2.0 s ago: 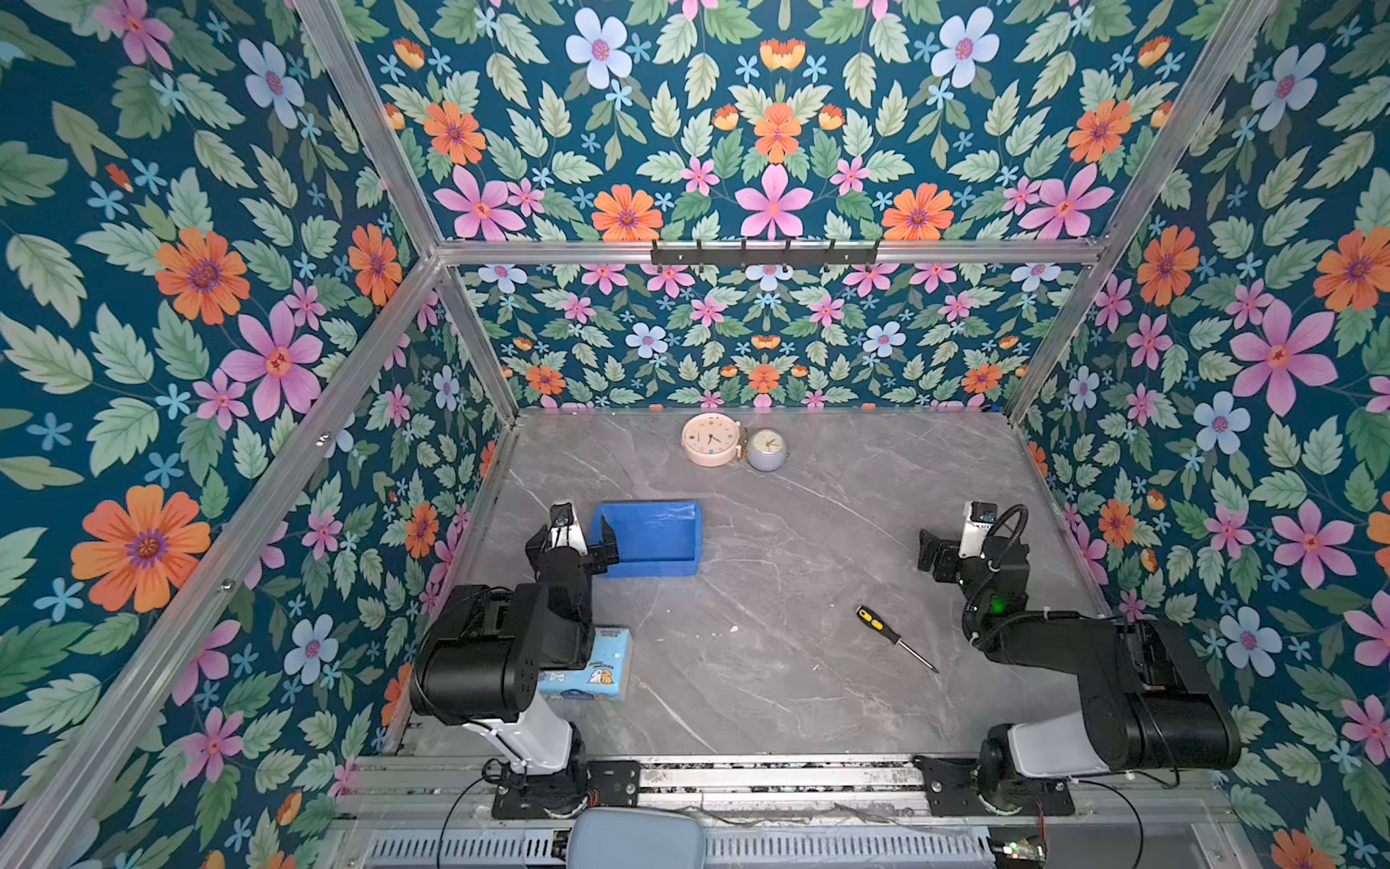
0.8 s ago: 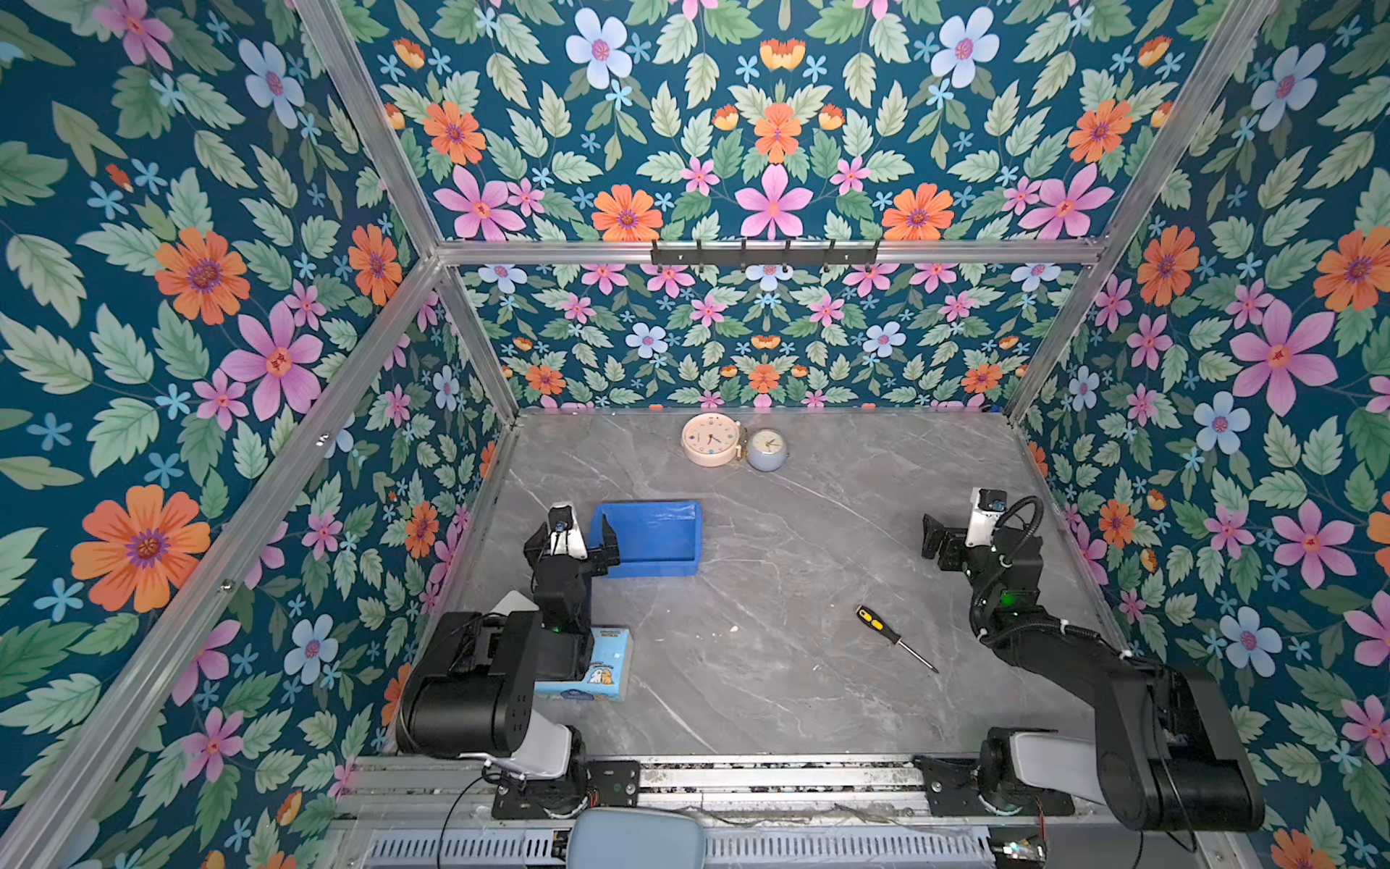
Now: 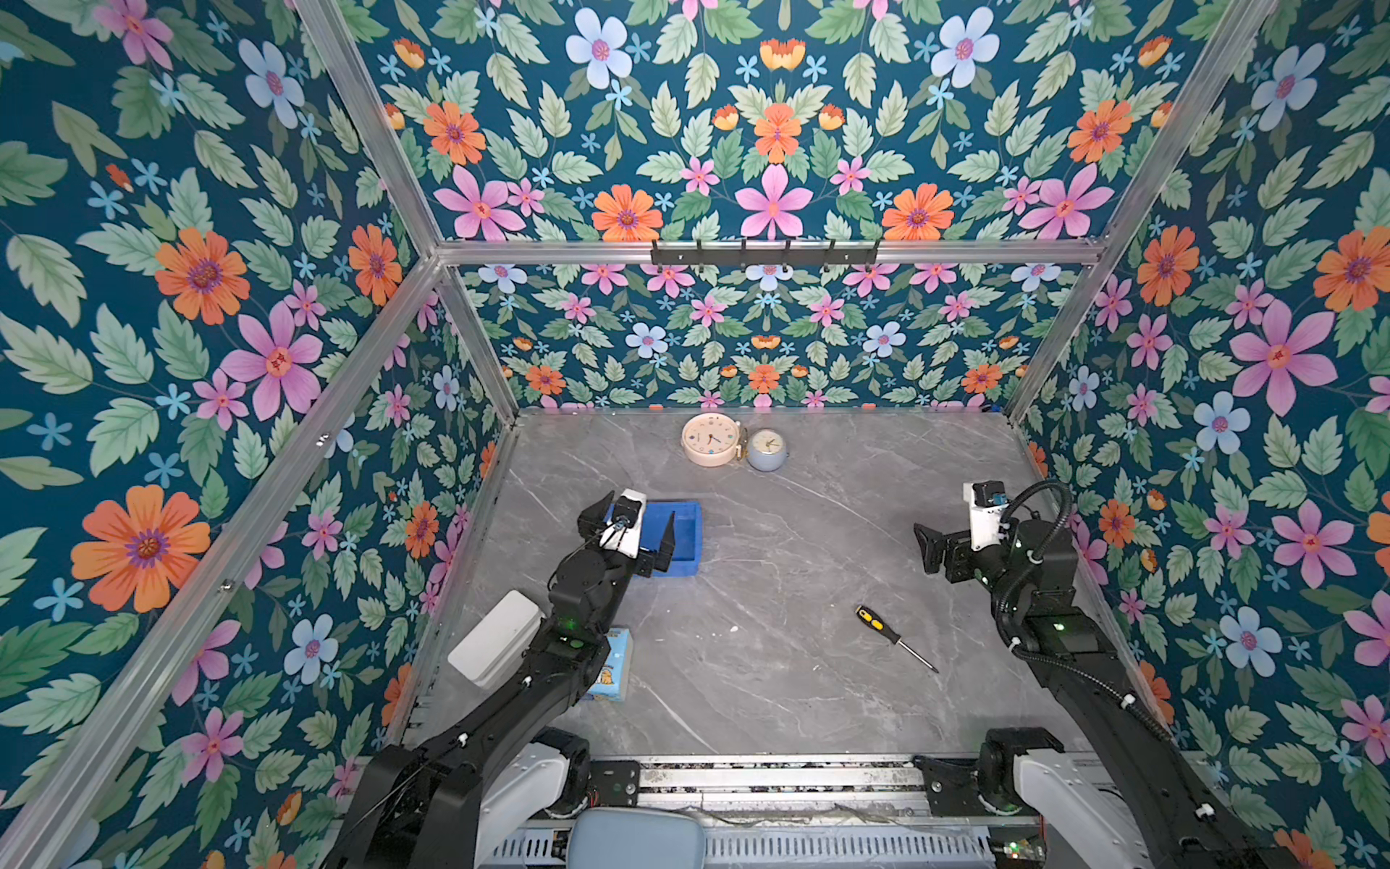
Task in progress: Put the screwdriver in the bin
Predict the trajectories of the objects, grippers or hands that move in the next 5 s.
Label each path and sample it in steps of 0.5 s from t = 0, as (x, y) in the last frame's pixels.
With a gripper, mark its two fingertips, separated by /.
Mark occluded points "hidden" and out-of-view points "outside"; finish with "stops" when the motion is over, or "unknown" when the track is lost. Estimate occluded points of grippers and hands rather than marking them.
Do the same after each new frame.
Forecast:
black and yellow screwdriver: (893, 637) (893, 637) (893, 637) (893, 637) (893, 637) (893, 638) (893, 622) (887, 587) (845, 552) (818, 556) (819, 563)
robot's left gripper: (615, 494)/(672, 513) (705, 537)/(743, 585) (754, 584)/(776, 644) (762, 594)/(781, 655) (756, 599)/(776, 659) (749, 602)/(770, 661) (750, 594)/(774, 651) (754, 567)/(790, 616) (782, 548)/(815, 588) (800, 543)/(821, 571) (805, 548)/(815, 562)
robot's right gripper: (916, 526)/(970, 515) (871, 572)/(916, 543) (861, 615)/(900, 579) (858, 624)/(888, 594) (859, 624)/(882, 603) (867, 618)/(872, 612) (867, 605)/(875, 598) (858, 566)/(867, 559) (819, 529)/(826, 520) (785, 540)/(790, 528) (784, 546)/(790, 534)

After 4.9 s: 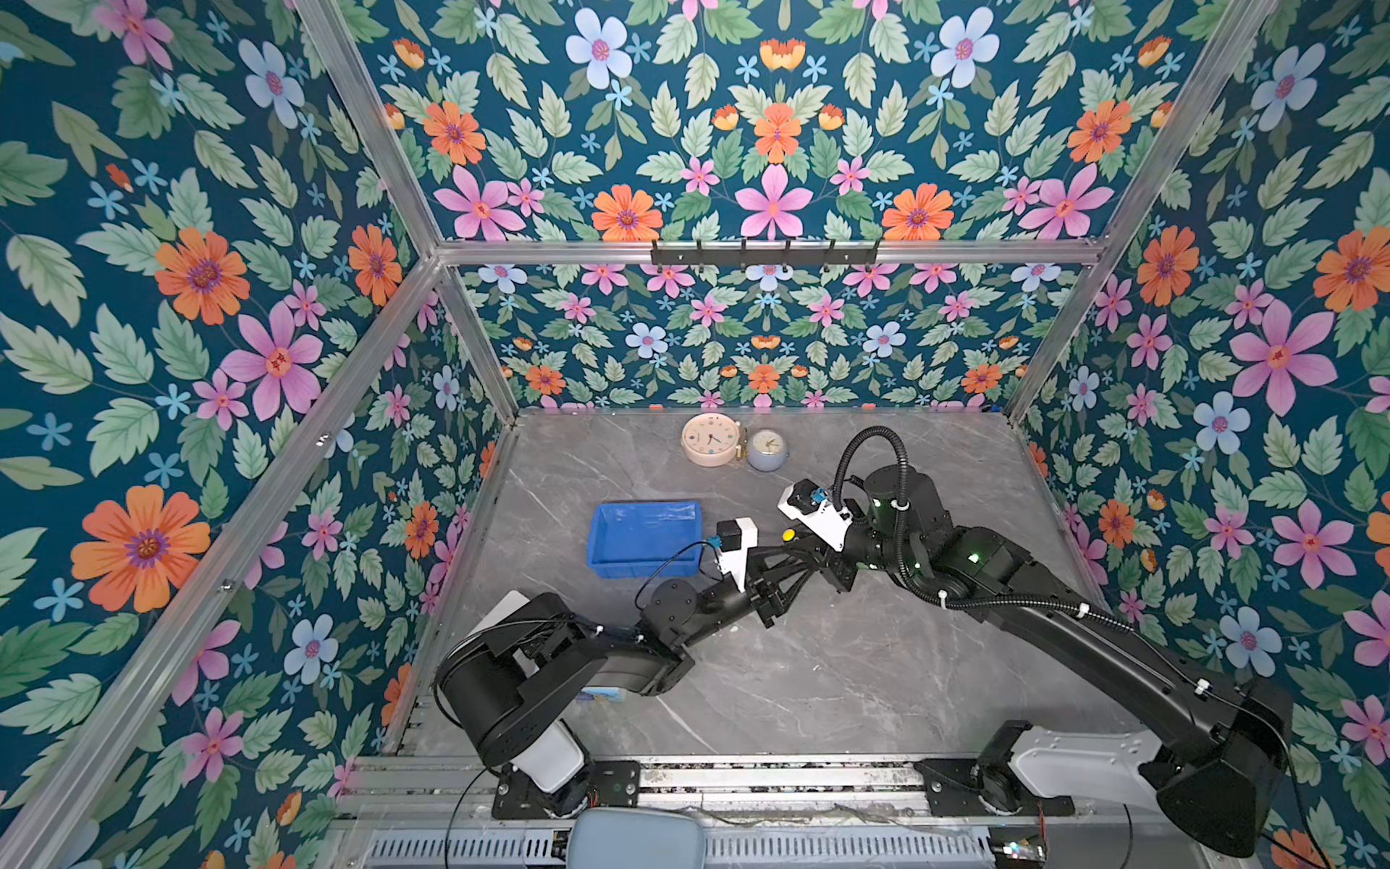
black and yellow screwdriver: (819, 563) (818, 562) (814, 560) (806, 556) (775, 540) (707, 512) (649, 519) (648, 524) (647, 528) (647, 528) (647, 543)
robot's left gripper: (804, 548)/(815, 563) (807, 550)/(812, 558) (805, 549)/(811, 556) (804, 549)/(809, 556) (768, 530)/(775, 534) (694, 499)/(701, 495) (642, 515)/(646, 507) (631, 523)/(633, 514) (640, 535)/(640, 526) (638, 534)/(640, 513) (608, 529)/(622, 488)
robot's right gripper: (785, 546)/(790, 534) (783, 546)/(788, 534) (780, 543)/(786, 532) (776, 543)/(782, 532) (768, 563)/(793, 508) (747, 583)/(770, 522) (725, 590)/(747, 528) (723, 592)/(744, 529) (723, 596)/(744, 533) (724, 600)/(745, 537) (741, 583)/(768, 524)

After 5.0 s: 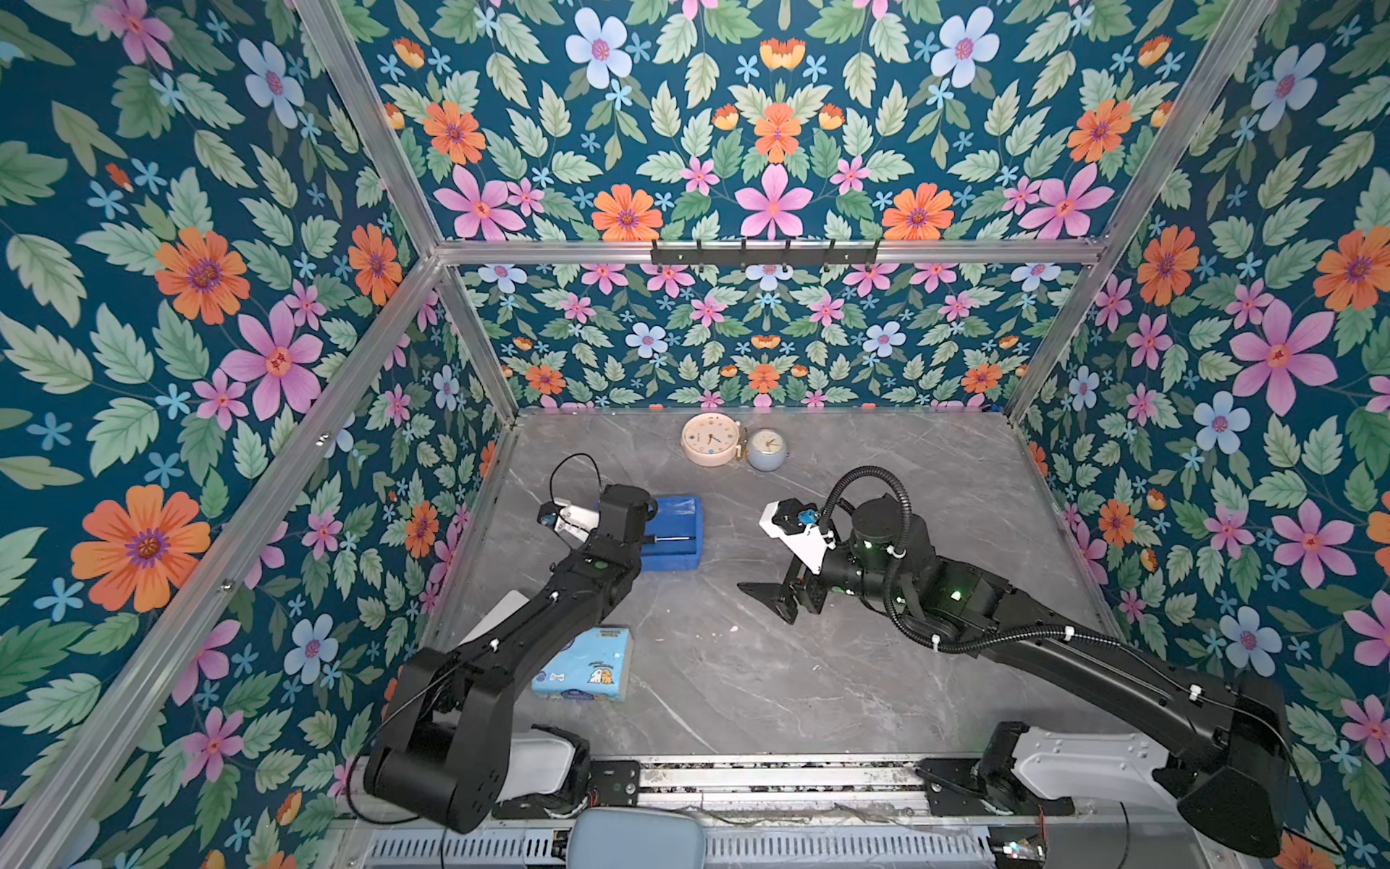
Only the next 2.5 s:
robot's left gripper: (608, 529)/(622, 488) (563, 543)/(615, 519) (548, 548)/(607, 540) (546, 536)/(602, 529) (549, 526)/(603, 520) (545, 526)/(599, 518)
robot's right gripper: (741, 583)/(768, 524) (814, 548)/(857, 512) (910, 548)/(965, 541) (929, 551)/(983, 554) (925, 541)/(977, 544) (924, 532)/(974, 537)

